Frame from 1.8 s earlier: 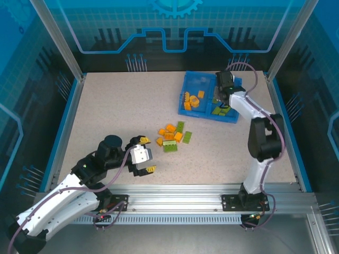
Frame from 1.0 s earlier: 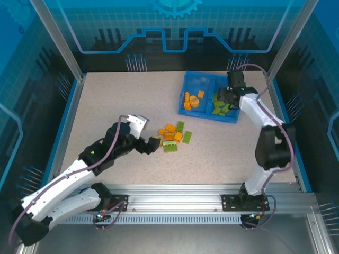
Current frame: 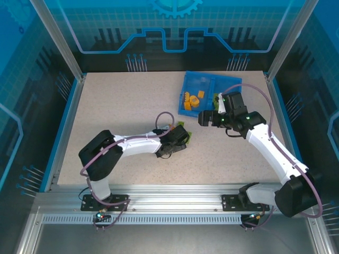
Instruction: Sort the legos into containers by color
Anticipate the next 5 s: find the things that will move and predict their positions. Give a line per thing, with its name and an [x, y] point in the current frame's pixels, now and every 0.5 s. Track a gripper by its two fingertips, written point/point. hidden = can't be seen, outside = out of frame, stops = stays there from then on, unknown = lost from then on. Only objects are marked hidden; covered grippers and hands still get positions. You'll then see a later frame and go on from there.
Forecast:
robot's left gripper: [162, 150]/[179, 145] [162, 150]/[175, 147] [163, 149]/[175, 148] [184, 123]/[196, 123] [216, 93]/[227, 96] [222, 92]/[235, 98] [202, 91]/[217, 99] [151, 123]/[163, 145] [148, 143]/[152, 165] stops
robot's right gripper: [201, 118]/[219, 119] [202, 117]/[221, 118] [205, 120]/[224, 121] [210, 117]/[228, 119] [230, 118]/[249, 124] [231, 120]/[250, 127] [221, 119]/[240, 125] [178, 122]/[194, 121] [173, 134]/[185, 130] [174, 138]/[183, 135] [175, 138]/[183, 135]

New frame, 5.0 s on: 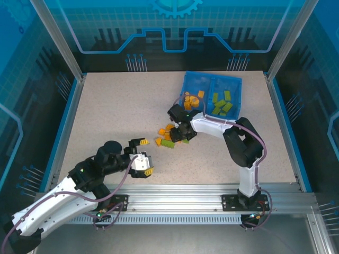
orange lego brick: [179, 137] hidden hidden hidden [192, 88] stops
flat green lego plate: [187, 137] [187, 137] [187, 137] [187, 137] [187, 137] [187, 137] [189, 139] [198, 128] [211, 110] [222, 95] [222, 96]
robot's right gripper: [175, 138]/[183, 135] [182, 116]/[190, 114] [195, 84]/[203, 83] [193, 83]/[203, 82] [187, 113]/[200, 113] [181, 136]/[193, 136] [184, 137]/[191, 137] [192, 128]/[198, 129] [222, 93]/[228, 94] [221, 88]/[229, 89] [220, 89]/[229, 91]

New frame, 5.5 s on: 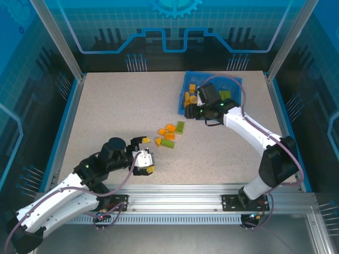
green lego brick: [180, 127] [182, 129] [184, 130] [186, 131] hidden [219, 97] [219, 98] hidden hidden hidden hidden
robot's left gripper: [150, 143]/[154, 164] [150, 143]/[154, 164] [150, 142]/[154, 164] [150, 142]/[154, 164] [150, 141]/[154, 163] [149, 140]/[154, 162] [147, 137]/[156, 157] [148, 125]/[166, 126] [147, 143]/[160, 136] [151, 143]/[162, 136] [151, 147]/[159, 142]
robot's right gripper: [188, 112]/[198, 113] [176, 124]/[186, 124] [178, 125]/[186, 126] [185, 129]/[191, 130] [207, 98]/[213, 98] [219, 90]/[225, 92] [218, 92]/[226, 94] [188, 107]/[200, 106] [189, 116]/[200, 115] [187, 119]/[198, 117] [184, 118]/[195, 116]

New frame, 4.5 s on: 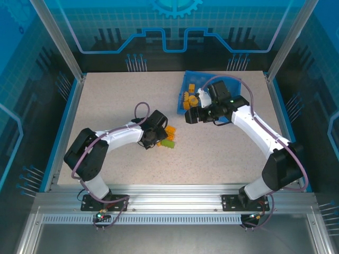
small orange lego block: [158, 141] [157, 144] [155, 144] hidden hidden hidden [202, 98] [202, 98] [202, 98] [202, 98] hidden
robot's left gripper: [151, 143]/[162, 136] [150, 147]/[159, 143] [150, 146]/[156, 144] [179, 106]/[185, 106] [194, 89]/[202, 91] [190, 90]/[199, 91] [151, 101]/[161, 107] [135, 137]/[146, 154] [135, 139]/[146, 159] stops
robot's right gripper: [186, 119]/[198, 117] [184, 118]/[195, 116] [182, 125]/[193, 122] [190, 118]/[203, 116] [203, 115]/[218, 114] [203, 116]/[218, 115] [178, 131]/[191, 128] [159, 145]/[176, 139] [159, 148]/[171, 143] [161, 141]/[172, 137] [203, 95]/[216, 95]

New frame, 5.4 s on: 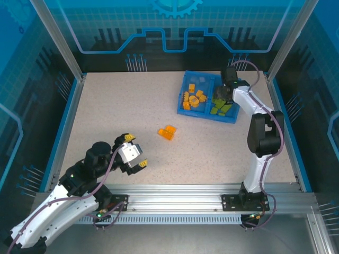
orange lego brick: [168, 135] [168, 135] [168, 135] [168, 135] [167, 135] hidden hidden [198, 84] [198, 85] stops
robot's left gripper: [135, 139]/[146, 159] [140, 133]/[154, 149] [150, 130]/[168, 125] [160, 139]/[172, 131] [159, 144]/[168, 138] [153, 145]/[159, 142] [163, 125]/[169, 123] [194, 90]/[199, 90] [191, 86]/[203, 87] [160, 100]/[174, 98] [148, 128]/[161, 123]
robot's right gripper: [219, 95]/[231, 97] [217, 90]/[232, 92] [198, 109]/[217, 108] [196, 117]/[214, 115] [196, 116]/[214, 115] [193, 118]/[211, 116] [192, 118]/[211, 117] [200, 115]/[220, 114] [204, 117]/[224, 117] [197, 118]/[216, 118] [186, 119]/[205, 117]

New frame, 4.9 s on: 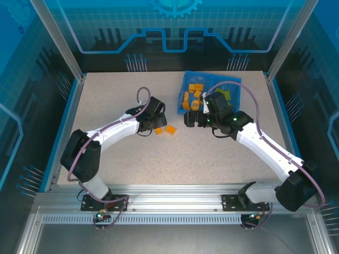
small orange lego piece: [158, 131] [158, 131] [158, 131] [156, 131] hidden hidden [194, 99] stops
robot's left gripper: [147, 125]/[161, 121] [150, 132]/[161, 127] [152, 133]/[160, 130] [152, 130]/[158, 129] [177, 97]/[185, 98] [192, 85]/[201, 87] [180, 89]/[190, 90] [163, 115]/[174, 119] [162, 119]/[178, 126] [164, 126]/[175, 131] [166, 127]/[174, 131]
robot's right gripper: [188, 118]/[206, 116] [186, 119]/[205, 117] [187, 119]/[205, 117] [187, 119]/[206, 117] [188, 118]/[207, 116] [193, 117]/[213, 116] stops

